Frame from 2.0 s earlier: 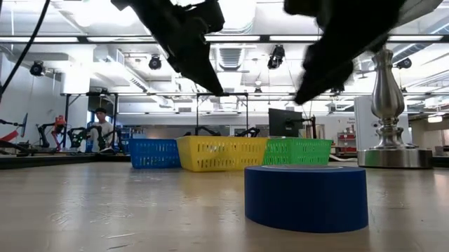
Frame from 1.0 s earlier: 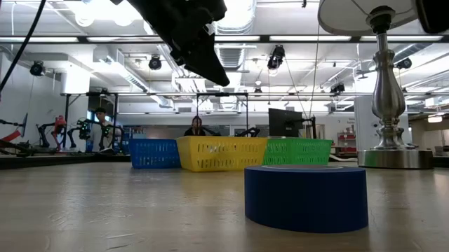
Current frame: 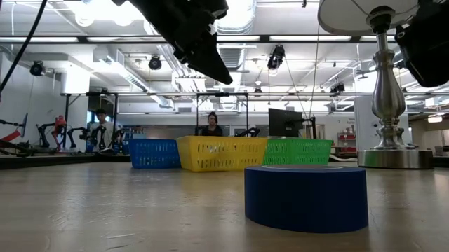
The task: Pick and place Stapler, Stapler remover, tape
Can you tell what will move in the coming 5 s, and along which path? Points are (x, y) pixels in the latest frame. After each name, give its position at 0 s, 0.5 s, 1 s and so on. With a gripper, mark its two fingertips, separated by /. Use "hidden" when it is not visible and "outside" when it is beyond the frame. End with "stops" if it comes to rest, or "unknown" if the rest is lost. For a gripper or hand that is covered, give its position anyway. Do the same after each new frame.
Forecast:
small dark stapler remover: hidden hidden hidden (255, 110) (245, 112) (234, 139) (230, 156) (229, 162) stops
robot's left gripper: (227, 82)/(230, 81) (227, 82)/(230, 81) (226, 82)/(228, 83) (192, 81)/(193, 81) (181, 90)/(181, 91) (174, 100)/(174, 101) (174, 100)/(174, 101) (173, 100)/(174, 101) (177, 97)/(178, 98) (180, 97)/(181, 97) (182, 103)/(182, 104)
robot's right gripper: outside outside (428, 157)/(429, 160) (273, 119)/(275, 121) (240, 102)/(243, 102) (239, 140)/(242, 139) (230, 131)/(240, 129) (212, 108)/(225, 105) (233, 67)/(243, 65) (426, 61)/(411, 78) outside

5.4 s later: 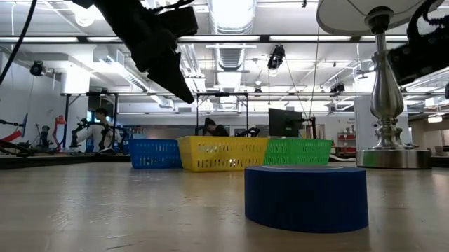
small dark stapler remover: (229, 162) (229, 162) (229, 162) (229, 162) (229, 162) (222, 162) (213, 163) stops
red tape roll: hidden hidden (308, 90) (293, 102) (286, 118) (285, 131) (283, 136) (285, 143) (289, 153) stops
yellow plastic basket: (223, 154) (223, 154) (223, 154) (223, 154) (222, 154) (216, 154) (207, 154) stops
green plastic basket: (295, 152) (295, 152) (295, 152) (295, 152) (294, 151) (288, 148) (285, 148) (292, 150) stops
robot's left gripper: (191, 100)/(192, 100) (194, 97)/(196, 98) (192, 105)/(193, 107) (194, 104)/(196, 105) (194, 104)/(196, 105) (194, 104)/(196, 105) (195, 104)/(196, 104) (196, 104)/(197, 104) (195, 104)/(197, 104) (189, 103)/(186, 101) (120, 115)/(111, 113)
robot's right gripper: outside outside (314, 98)/(318, 99) (288, 109)/(293, 110) (290, 117)/(294, 118) (289, 138)/(294, 138) (288, 142)/(297, 143) (280, 123)/(294, 125) (284, 131)/(298, 132) (311, 110)/(321, 110) (364, 88)/(367, 92)

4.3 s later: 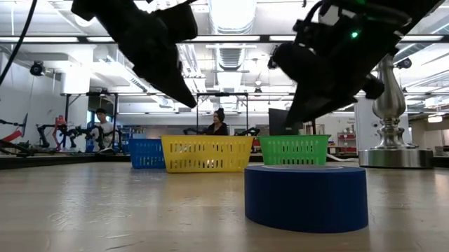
red tape roll: hidden hidden hidden hidden (0, 174) (0, 176) (0, 178) (0, 178) (101, 133) (203, 88) (287, 61)
robot's left gripper: (194, 105)/(194, 103) (160, 109)/(152, 108) (51, 123)/(31, 119) outside outside outside (85, 99)/(81, 98) (21, 157)/outside (55, 164)/(48, 164) (219, 54)/(221, 55) (279, 62)/(284, 63)
robot's right gripper: (289, 120)/(301, 120) (348, 88)/(354, 90) (374, 97)/(373, 105) (365, 73)/(361, 88) (398, 66)/(388, 84) (427, 44)/(414, 61) (404, 41)/(395, 59) (411, 39)/(399, 57) (379, 48)/(375, 65) (336, 62)/(338, 80) (321, 49)/(329, 71)

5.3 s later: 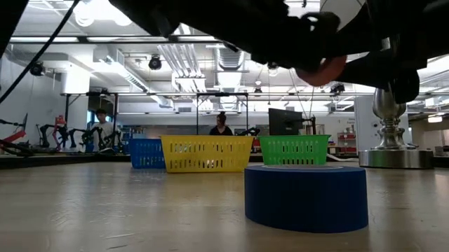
red tape roll: (321, 62) (316, 71) (314, 73) (310, 92) (305, 110) (300, 125) (288, 132) (277, 136) (274, 138) stops
robot's left gripper: (306, 59)/(311, 60) (301, 64)/(306, 67) (298, 67)/(306, 72) (276, 69)/(287, 81) (239, 68)/(247, 79) (220, 64)/(228, 74) (218, 66)/(224, 77) (206, 71)/(212, 82) (227, 85)/(232, 93) (268, 100)/(269, 108) (269, 121)/(270, 130)
robot's right gripper: (314, 55)/(324, 76) (315, 61)/(322, 74) (314, 64)/(319, 74) (310, 74)/(316, 83) (305, 98)/(312, 105) (296, 127)/(303, 135) (285, 118)/(299, 131) (287, 103)/(301, 118) (297, 56)/(305, 77) (306, 46)/(311, 65) (307, 50)/(312, 68)

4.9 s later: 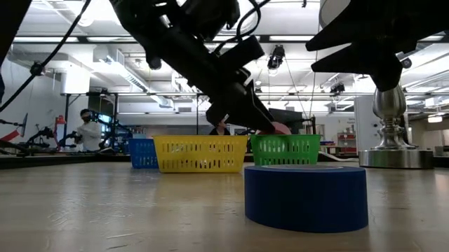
small dark stapler remover: (207, 163) (207, 163) (206, 163) (198, 164) stops
yellow plastic basket: (201, 154) (201, 154) (200, 154) (189, 154) stops
robot's left gripper: (270, 119)/(272, 128) (268, 123)/(269, 128) (274, 119)/(275, 121) (266, 136)/(266, 137) (272, 126)/(271, 128) (266, 96)/(261, 95) (185, 61)/(165, 49) outside outside outside (220, 78)/(219, 77)
robot's right gripper: (307, 50)/(312, 68) (307, 50)/(312, 68) (307, 50)/(312, 68) (307, 50)/(312, 68) (307, 51)/(312, 69) (308, 54)/(313, 72) (309, 56)/(314, 74) (310, 58)/(315, 75) (311, 63)/(316, 79) stops

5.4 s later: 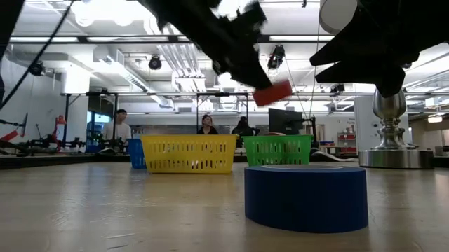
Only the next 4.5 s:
red tape roll: (272, 93) (280, 134) (282, 146) (282, 146) (282, 147) (282, 147) (282, 147) (282, 147) (282, 147) hidden
blue tape roll: (306, 198) (306, 198) (306, 198) (306, 198) (306, 198) (306, 198) (306, 198) (307, 198) (316, 186) (324, 169)
robot's left gripper: (268, 89)/(269, 89) (276, 130)/(278, 131) (268, 138)/(269, 140) (266, 138)/(269, 141) (247, 86)/(248, 85) (199, 70)/(195, 65) (190, 73)/(187, 67) stops
robot's right gripper: (311, 64)/(316, 79) (324, 69)/(327, 89) (326, 75)/(329, 93) (327, 76)/(329, 93) (325, 80)/(324, 96) (295, 3)/(286, 34) (322, 115)/(308, 130) (310, 139)/(300, 149) (314, 181)/(305, 181) (303, 140)/(301, 141)

